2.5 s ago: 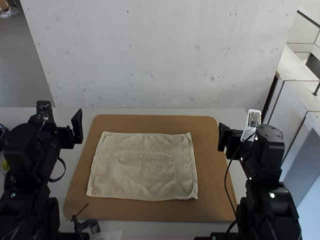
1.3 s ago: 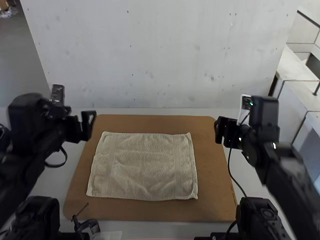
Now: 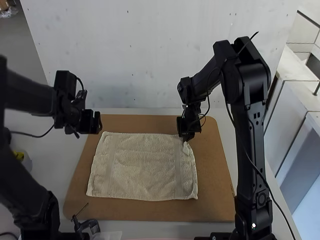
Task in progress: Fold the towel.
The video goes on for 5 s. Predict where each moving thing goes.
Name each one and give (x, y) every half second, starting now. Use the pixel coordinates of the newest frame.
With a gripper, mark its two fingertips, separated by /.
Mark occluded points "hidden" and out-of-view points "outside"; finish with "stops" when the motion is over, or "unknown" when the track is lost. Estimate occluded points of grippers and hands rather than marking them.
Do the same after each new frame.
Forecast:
beige towel: (145, 165) (145, 165) (145, 164) (150, 142) (152, 145) (151, 157) (152, 159) (152, 160) (152, 162) (153, 162) (168, 159)
left gripper: (101, 127)/(73, 128) (107, 137)/(97, 137) (109, 140)/(105, 140) (110, 107)/(106, 108) (109, 125)/(106, 126) (106, 146)/(102, 147) (106, 149)/(103, 150) (107, 151)/(104, 151) (109, 136)/(92, 137) (109, 126)/(88, 128) (106, 126)/(85, 127)
right gripper: (184, 141)/(187, 141) (184, 141)/(187, 141) (185, 139)/(188, 139) (187, 110)/(190, 111) (195, 130)/(198, 130) (198, 151)/(202, 152) (197, 149)/(200, 150) (195, 151)/(198, 152) (193, 149)/(209, 150) (199, 155)/(206, 156) (213, 151)/(217, 152)

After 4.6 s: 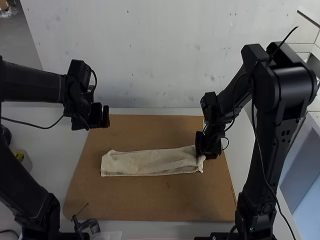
beige towel: (153, 161) (172, 158) (181, 154) (187, 151) (182, 151) (177, 151) (175, 151) stops
left gripper: (109, 125)/(87, 127) (106, 126)/(85, 127) (105, 125)/(84, 127) (106, 125)/(85, 127) (106, 127)/(85, 128) (106, 128)/(85, 130) (104, 127)/(83, 128) (103, 123)/(79, 124) (101, 119)/(75, 121) (97, 114)/(67, 116) (94, 109)/(60, 111)
right gripper: (200, 156)/(205, 157) (216, 150)/(220, 151) (208, 146)/(212, 146) (194, 143)/(198, 143) (182, 145)/(186, 145) (170, 146)/(174, 146) (168, 138)/(177, 139) (175, 123)/(192, 125) (182, 109)/(207, 111) (198, 106)/(227, 110) (214, 103)/(248, 110)

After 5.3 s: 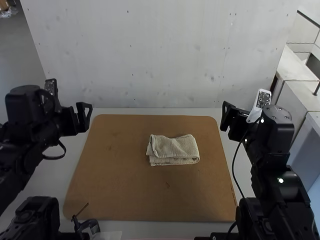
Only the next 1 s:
left gripper: (91, 106)/(55, 108) (89, 114)/(51, 116) (87, 122)/(47, 124)
right gripper: (224, 102)/(260, 109) (223, 114)/(260, 121) (222, 126)/(259, 132)

